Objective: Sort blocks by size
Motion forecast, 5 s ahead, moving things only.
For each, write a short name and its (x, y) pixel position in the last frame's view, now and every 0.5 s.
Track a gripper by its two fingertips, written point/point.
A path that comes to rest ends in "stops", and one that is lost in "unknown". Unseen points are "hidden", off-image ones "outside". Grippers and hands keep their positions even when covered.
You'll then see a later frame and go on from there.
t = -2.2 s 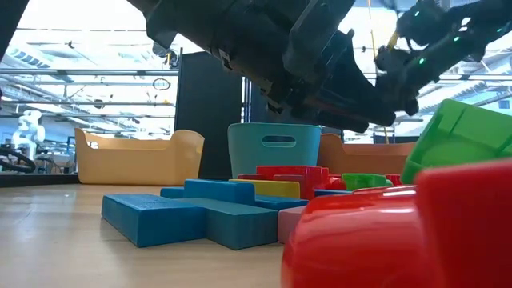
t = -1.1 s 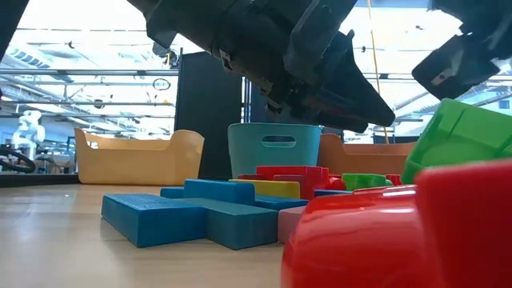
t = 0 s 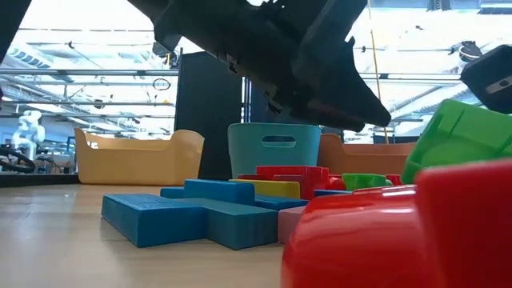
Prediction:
robot's right gripper: outside outside outside outside/(510, 156) outside/(510, 164) outside outside/(510, 142) outside/(483, 142) (489, 162)/(434, 179) (474, 173)/(442, 181) (429, 157)/(420, 161)

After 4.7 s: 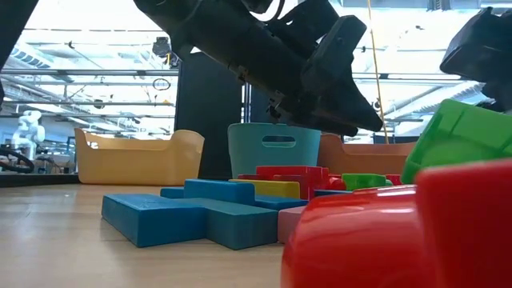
tan wooden block: hidden (392, 111) (387, 115) (379, 121) (374, 142) hidden hidden hidden hidden hidden hidden
robot's left gripper: (357, 132)/(377, 127) (354, 136)/(374, 132) (350, 136)/(368, 135) (351, 135)/(370, 133) (352, 132)/(370, 132) (351, 133)/(367, 135) (354, 123)/(368, 126) (356, 120)/(368, 121) (360, 118)/(373, 118) (389, 101)/(402, 96) (371, 147)/(374, 148)
robot's right gripper: (466, 175)/(447, 179) (402, 127)/(398, 130) (367, 100)/(372, 101) (367, 120)/(374, 119) (359, 140)/(367, 140) (362, 159)/(370, 159) (354, 136)/(368, 137) (347, 91)/(356, 97) (343, 60)/(344, 73) (371, 65)/(362, 84) (445, 101)/(405, 119)

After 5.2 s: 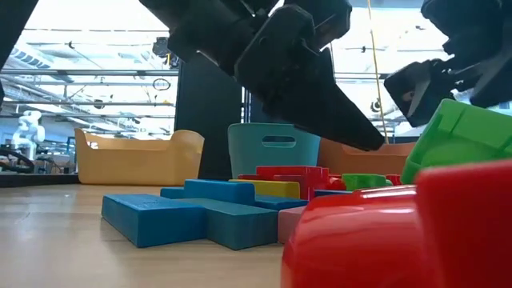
red arch block: hidden hidden hidden (418, 176) (386, 174) hidden hidden hidden hidden hidden hidden
large red plastic brick: (416, 236) (416, 236) (416, 236) (416, 236) (416, 236) (374, 230) stops
large green plastic brick: (464, 148) (464, 148) (465, 147) (466, 146) (470, 145) (479, 141) stops
teal wooden block: (230, 222) (230, 222) (230, 222) (230, 222) (223, 222) (205, 223) stops
blue stepped wooden block: (226, 197) (226, 197) (226, 197) (226, 197) (222, 198) (210, 198) stops
pink wooden block: (298, 225) (298, 225) (298, 225) (298, 225) (310, 216) hidden hidden hidden hidden hidden hidden
robot's left gripper: (371, 147)/(377, 144) (369, 150)/(377, 145) (368, 150)/(376, 146) (367, 150)/(376, 146) (362, 155)/(370, 153) (333, 177)/(337, 181) (339, 171)/(345, 172) (339, 151)/(340, 146) (332, 144)/(334, 141) stops
robot's right gripper: (467, 110)/(413, 124) (473, 131)/(408, 146) (459, 149)/(398, 159) (465, 192)/(400, 197) (417, 188)/(391, 191) (395, 171)/(366, 178) (407, 122)/(377, 143) (401, 62)/(375, 87) (376, 145)/(358, 145) (398, 186)/(379, 182) (389, 206)/(377, 197)

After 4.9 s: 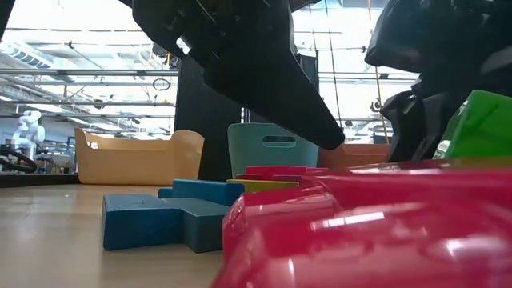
red arch block: hidden hidden hidden hidden (373, 118) (363, 107) (358, 125) hidden hidden hidden hidden
robot's left gripper: (332, 144)/(334, 142) (301, 159)/(308, 164) (301, 158)/(309, 163) (291, 161)/(296, 167) (283, 159)/(287, 168) (276, 133)/(283, 140) (271, 137)/(278, 144) (261, 149)/(269, 157) (261, 149)/(270, 157) (269, 146)/(279, 153) (305, 124)/(319, 123)
robot's right gripper: (390, 206)/(377, 197) (406, 217)/(375, 197) (391, 223)/(358, 209) (380, 187)/(364, 182) (378, 129)/(369, 129) (367, 114)/(366, 114) (359, 133)/(362, 133) (363, 166)/(368, 165) (359, 162)/(369, 162) (362, 120)/(371, 123) (367, 105)/(370, 113)

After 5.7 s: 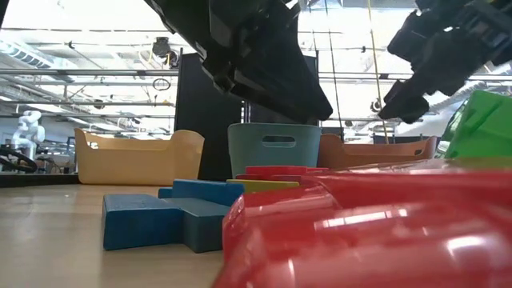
small red block: hidden hidden hidden hidden hidden hidden hidden (409, 134) (380, 114) (367, 126) hidden
robot's left gripper: (308, 118)/(325, 114) (307, 118)/(324, 115) (307, 118)/(324, 115) (307, 118)/(324, 115) (307, 118)/(324, 115) (307, 118)/(324, 115) (307, 118)/(324, 115) (306, 118)/(323, 116) (307, 119)/(324, 117) (308, 121)/(324, 121) (310, 121)/(323, 124)
robot's right gripper: (399, 95)/(382, 115) (418, 120)/(394, 142) (448, 147)/(413, 170) (479, 159)/(417, 172) (461, 201)/(408, 201) (473, 215)/(433, 211) (440, 188)/(433, 188) (405, 113)/(403, 114) (373, 101)/(373, 100) (370, 119)/(371, 119) (368, 157)/(370, 156)

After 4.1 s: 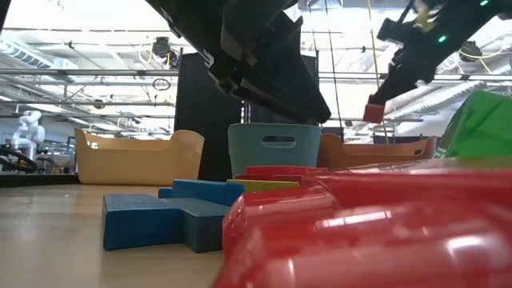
small red block: (374, 110) (365, 130) hidden hidden hidden hidden hidden hidden hidden hidden hidden
robot's left gripper: (307, 119)/(324, 118) (308, 121)/(324, 122) (310, 122)/(323, 125) (310, 125)/(323, 129) (310, 125)/(323, 129) (310, 126)/(324, 129) (315, 121)/(330, 122) stops
robot's right gripper: (371, 104)/(371, 104) (367, 125)/(368, 124) (367, 161)/(368, 161) (363, 160)/(368, 158) (364, 136)/(371, 135) (364, 113)/(367, 116) (379, 103)/(376, 109) (433, 106)/(414, 116) outside outside outside

